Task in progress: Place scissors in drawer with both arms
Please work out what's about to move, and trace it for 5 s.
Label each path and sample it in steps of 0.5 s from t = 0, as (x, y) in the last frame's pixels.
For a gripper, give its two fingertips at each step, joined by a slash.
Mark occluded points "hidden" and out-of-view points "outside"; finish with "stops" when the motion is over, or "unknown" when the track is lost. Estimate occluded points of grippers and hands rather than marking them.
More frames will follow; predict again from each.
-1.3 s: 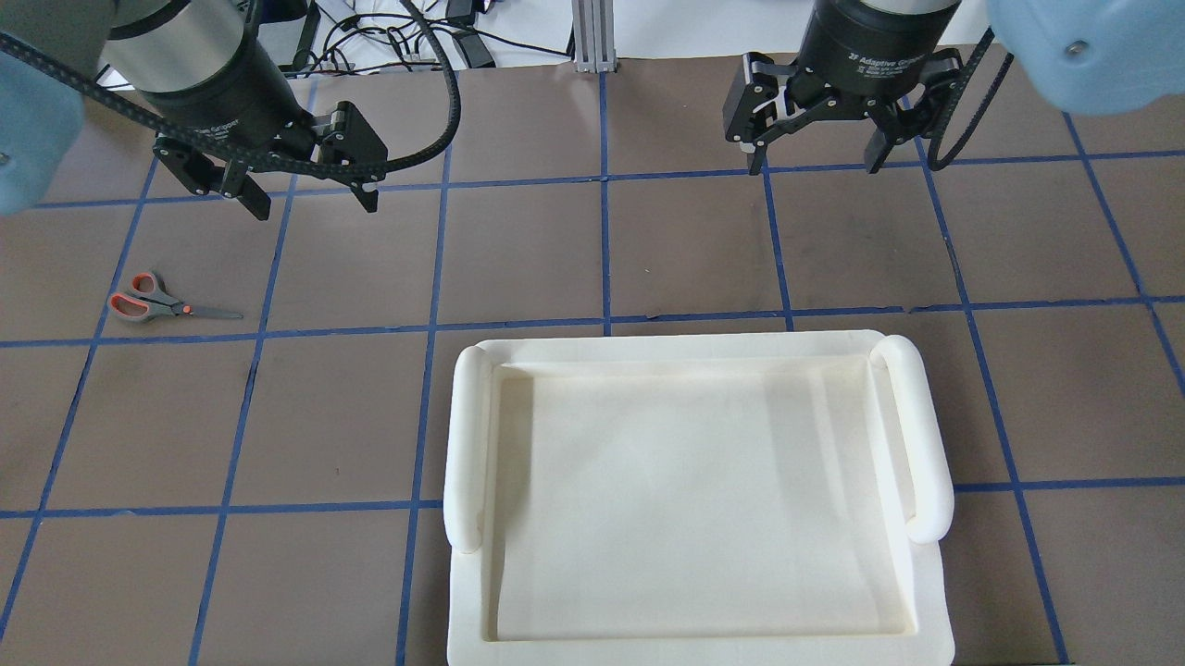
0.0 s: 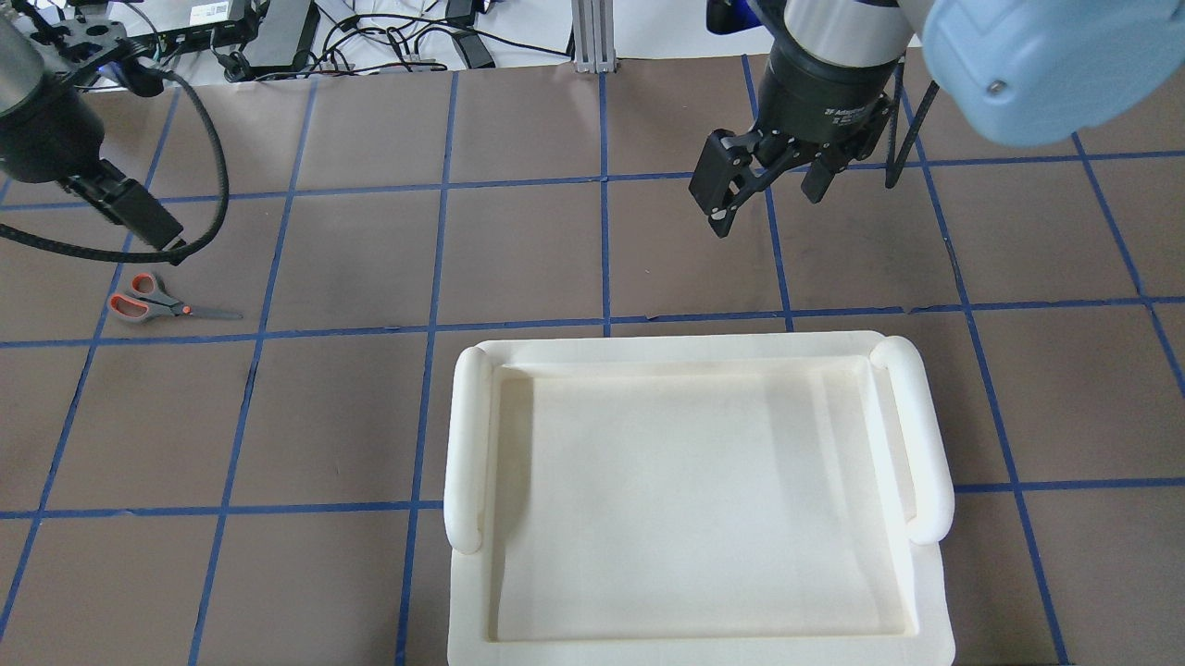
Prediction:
robot's left gripper: (104, 229)/(154, 271) (67, 277)/(81, 330) (94, 277)/(82, 335) (131, 285)/(111, 341) (162, 276)/(136, 331) (180, 286)/(152, 335) (189, 288)/(166, 332) (186, 295)/(171, 324) (182, 296)/(171, 317) (173, 298)/(168, 307) (171, 298)/(167, 306)
robot's right gripper: (721, 223)/(809, 194) (643, 287)/(700, 236) (606, 301)/(648, 246) (632, 333)/(646, 272) (657, 347)/(649, 287) (664, 355)/(653, 296) (668, 369)/(656, 313) (667, 377)/(656, 322) (666, 375)/(659, 337) (664, 362)/(661, 345) (660, 346)/(658, 332)

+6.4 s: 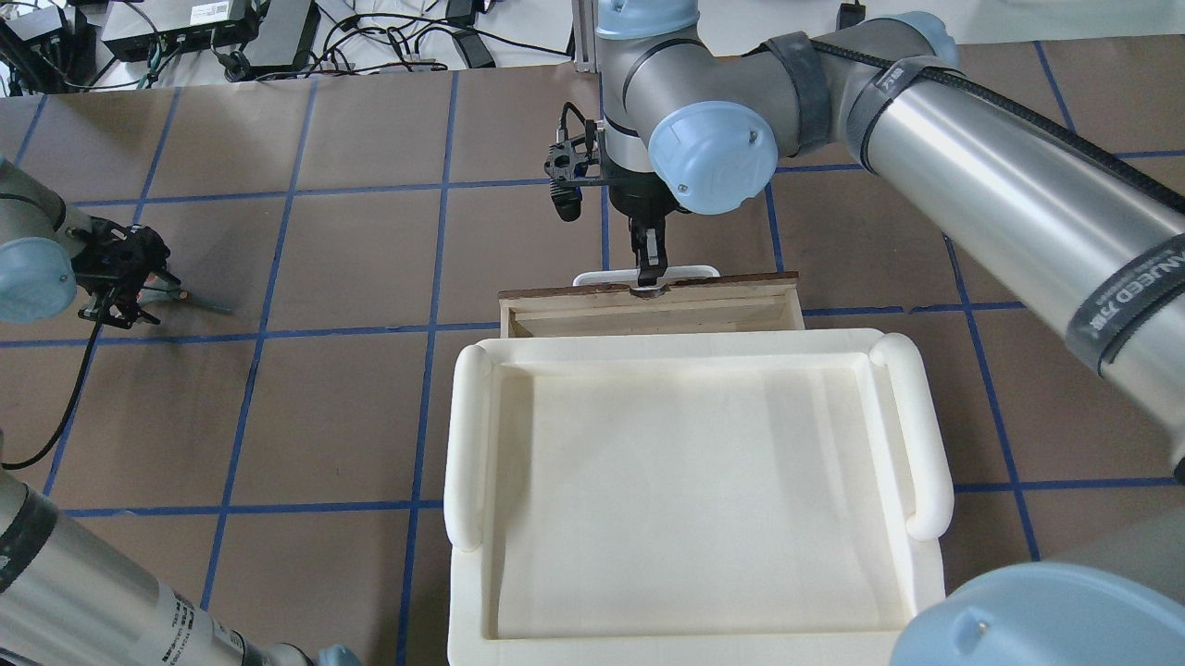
orange-handled scissors: (157, 289) (158, 289) (159, 289) (161, 289) (161, 287) (161, 281) (185, 258) (225, 229) (267, 222) (314, 224) (423, 247)
wooden drawer with white handle: (655, 366) (655, 355) (654, 343) (654, 334) (652, 330) (654, 326) stops
robot's left gripper: (178, 284)/(159, 320) (171, 272)/(152, 309) (175, 272)/(157, 309) (181, 275)/(164, 308) (181, 282)/(172, 300) (180, 276)/(171, 294) (200, 254)/(191, 273) (227, 221)/(219, 241) (306, 208)/(302, 229) (333, 213)/(331, 234) (416, 224)/(416, 246)
robot's right gripper: (650, 285)/(648, 270) (647, 273)/(646, 259) (652, 256)/(650, 241) (654, 247)/(652, 233) (657, 242)/(656, 227) (657, 239)/(656, 224) (662, 230)/(661, 215) (660, 224)/(659, 209) (665, 209)/(664, 181) (737, 171)/(760, 104) (796, 144)/(874, 93)

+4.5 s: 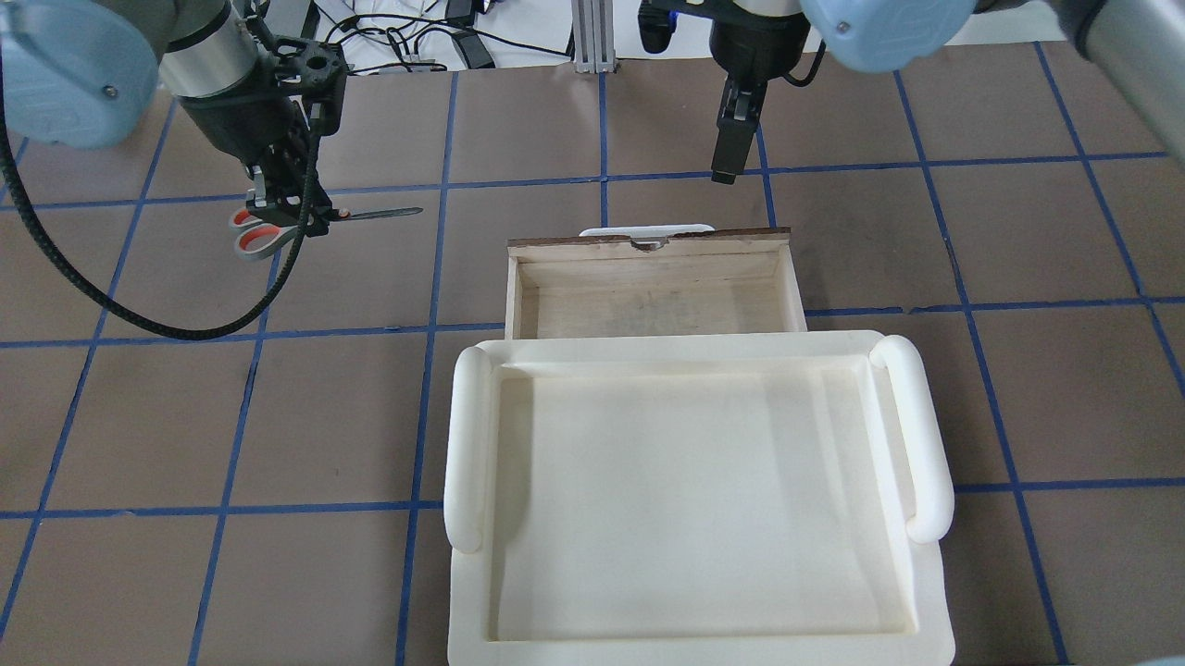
orange-handled scissors: (305, 222) (414, 245) (523, 268) (587, 292) (611, 312) (618, 325) (613, 331) stops
robot's left gripper: (332, 212)/(329, 233) (406, 222)/(406, 244) (535, 251)/(536, 275) (605, 285)/(605, 309) (622, 312)/(622, 335) (621, 323)/(621, 346) (621, 318)/(621, 357) (591, 263)/(592, 316) (464, 185)/(474, 228) (351, 153)/(402, 204) (290, 186)/(380, 201)
robot's right gripper: (730, 174)/(749, 108) (793, 145)/(867, 91) (804, 157)/(911, 139) (799, 159)/(911, 150) (798, 160)/(910, 152) (798, 161)/(910, 153) (795, 167)/(907, 159) stops

